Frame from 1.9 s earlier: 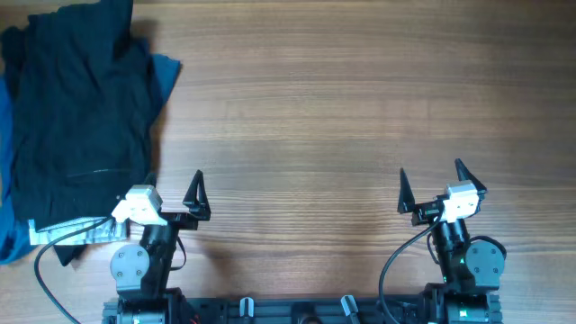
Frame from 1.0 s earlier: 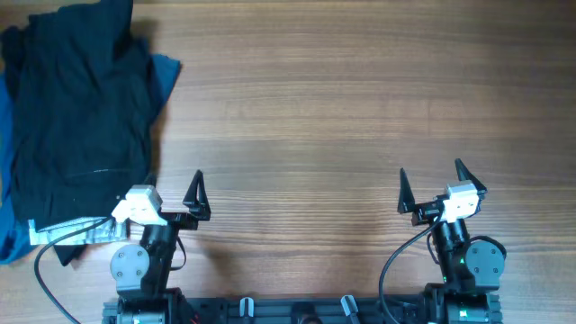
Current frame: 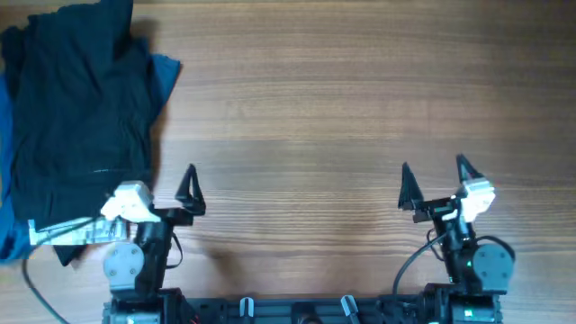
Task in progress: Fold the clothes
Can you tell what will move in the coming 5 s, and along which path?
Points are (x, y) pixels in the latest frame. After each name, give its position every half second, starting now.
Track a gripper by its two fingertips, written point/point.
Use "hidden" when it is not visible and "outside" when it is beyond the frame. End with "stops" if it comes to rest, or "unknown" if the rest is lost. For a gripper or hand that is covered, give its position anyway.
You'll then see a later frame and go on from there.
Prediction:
black shorts: (85, 115) (85, 115) (85, 115) (85, 115) (85, 115) (85, 113) (85, 114) (85, 114) (85, 113) (194, 98) (261, 87)
robot's left gripper: (147, 169)/(191, 166) (134, 107)/(179, 91) (56, 190)/(79, 147) (45, 221)/(64, 180) (38, 228)/(49, 197) (40, 178)/(45, 167) (40, 194)/(54, 167) (15, 226)/(24, 187) (31, 177)/(31, 177) outside outside
robot's right gripper: (407, 164)/(457, 154) (386, 66)/(424, 65) (380, 81)/(415, 82) (368, 90)/(403, 91) (369, 90)/(404, 92) (369, 88)/(404, 90) (369, 89)/(404, 91) (368, 93)/(404, 94) (369, 93)/(403, 93) (389, 80)/(421, 85) (405, 97)/(437, 97)

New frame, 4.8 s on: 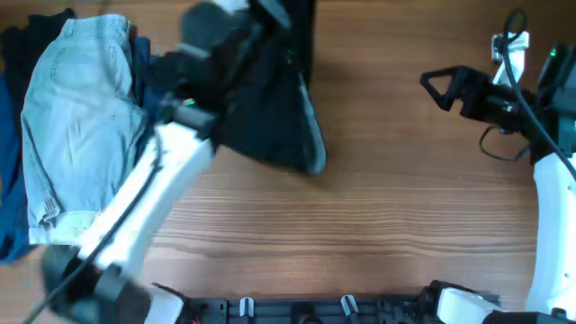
black shorts: (259, 88) (263, 85) (278, 81) (298, 124) (309, 123) (316, 108) (311, 95) (311, 95) (330, 91) (335, 90) (345, 93)
robot's left gripper: outside outside outside (171, 21)/(171, 21) (236, 20)/(236, 20) (218, 11)/outside (196, 77)/(244, 67) (201, 83)/(247, 74) (217, 82)/(261, 74) (154, 58)/(197, 37) (140, 65)/(181, 41)
robot's right gripper: (423, 79)/(454, 87) (314, 122)/(342, 104) (330, 118)/(331, 118) (440, 88)/(440, 88) (397, 46)/(397, 46) (361, 6)/(403, 6) (372, 115)/(414, 125) (405, 158)/(407, 159) (466, 64)/(477, 71) (362, 127)/(400, 141) (339, 197)/(351, 199)

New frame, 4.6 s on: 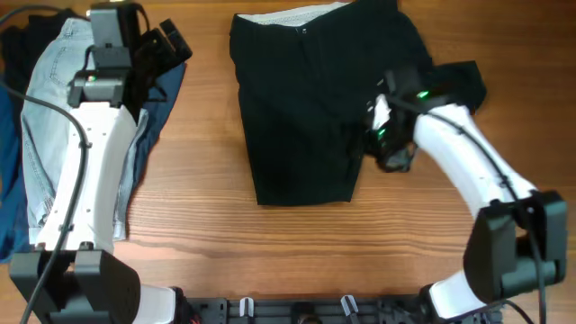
black shorts: (335, 90) (347, 93) (359, 96) (369, 99) (371, 100) (322, 117) (333, 120) (344, 123) (352, 124) stops
robot's left gripper: (138, 60)/(180, 37) (140, 65)/(181, 42) (161, 75)/(199, 55) (225, 60)/(259, 48) (262, 76)/(262, 76) (198, 112)/(198, 112) (190, 119)/(211, 104) (182, 120)/(211, 97) (186, 111)/(209, 96) (256, 47)/(285, 45) (289, 61)/(299, 61)
robot's right gripper: (341, 157)/(380, 167) (346, 198)/(347, 198) (423, 174)/(424, 174) (448, 141)/(475, 166) (449, 144)/(476, 167) (389, 153)/(418, 170) (362, 197)/(375, 207) (424, 192)/(424, 192) (461, 146)/(484, 172) (431, 130)/(460, 150) (430, 131)/(460, 152)

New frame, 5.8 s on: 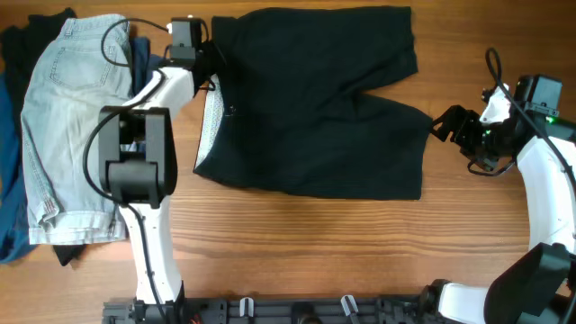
black shorts: (308, 104) (308, 104) (308, 104) (309, 104) (310, 104) (308, 111) (300, 121) (296, 109) (297, 92) (295, 86) (293, 86)
robot's left gripper: (211, 60)/(224, 53) (149, 94)/(192, 70) (172, 153)/(213, 130) (188, 164)/(225, 148) (203, 172)/(220, 166) (212, 167)/(212, 167) (199, 191)/(200, 191) (187, 112)/(187, 112) (197, 55)/(197, 55) (187, 51)/(223, 33) (197, 68)/(233, 58)
robot's right gripper: (431, 128)/(461, 148) (425, 127)/(458, 143) (393, 154)/(434, 166) (383, 182)/(417, 197) (393, 189)/(415, 197) (408, 197)/(408, 197) (426, 202)/(426, 202) (409, 116)/(409, 116) (399, 59)/(400, 59) (368, 50)/(402, 59) (363, 64)/(401, 62)

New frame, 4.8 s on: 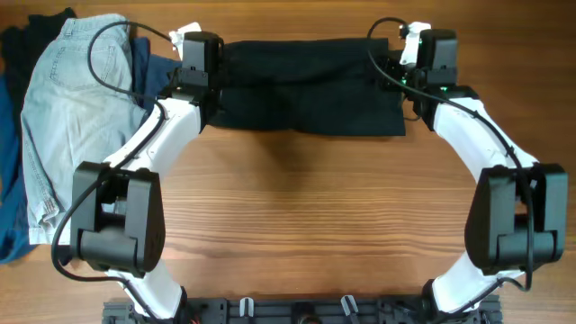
robot's left gripper: (191, 72)/(231, 59) (222, 77)/(228, 77) (224, 80)/(229, 80) (225, 77)/(230, 77) (229, 84)/(234, 84) (231, 6)/(235, 6) (263, 75)/(264, 75) (268, 66)/(268, 66) (237, 29)/(240, 29) (239, 37)/(242, 36) (253, 34)/(258, 34)
robot's right gripper: (367, 63)/(405, 65) (347, 67)/(378, 59) (297, 85)/(303, 82) (286, 55)/(292, 52) (300, 54)/(335, 45) (314, 59)/(353, 55) (324, 61)/(363, 59) (324, 62)/(363, 59) (325, 64)/(363, 62) (320, 69)/(356, 66) (286, 54)/(319, 49)

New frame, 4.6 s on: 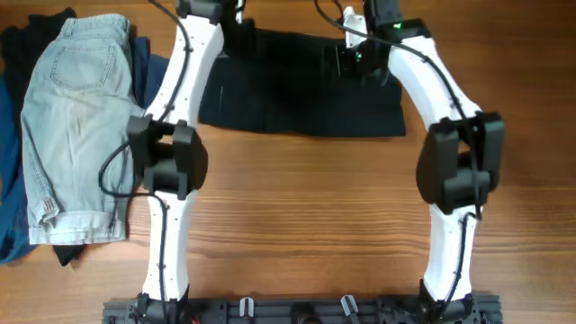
black shorts: (290, 82) (289, 81) (288, 80) (288, 79) (288, 79) (288, 79) (288, 79) (290, 81) (302, 87) (327, 91) (347, 97)
robot's left gripper: (243, 49)/(245, 49) (254, 24)/(261, 24) (212, 43)/(255, 37) (160, 50)/(201, 37) (180, 59)/(192, 55) (186, 72)/(197, 68) (181, 82)/(199, 74) (203, 84)/(204, 83) (193, 78)/(193, 78) (342, 72)/(343, 72) (379, 78)/(379, 78)
robot's right gripper: (314, 71)/(348, 68) (286, 49)/(319, 45) (368, 43)/(402, 52) (361, 83)/(380, 84) (381, 92)/(382, 92) (383, 97)/(385, 97) (382, 97)/(385, 97) (382, 97)/(385, 97) (381, 101)/(383, 101) stops

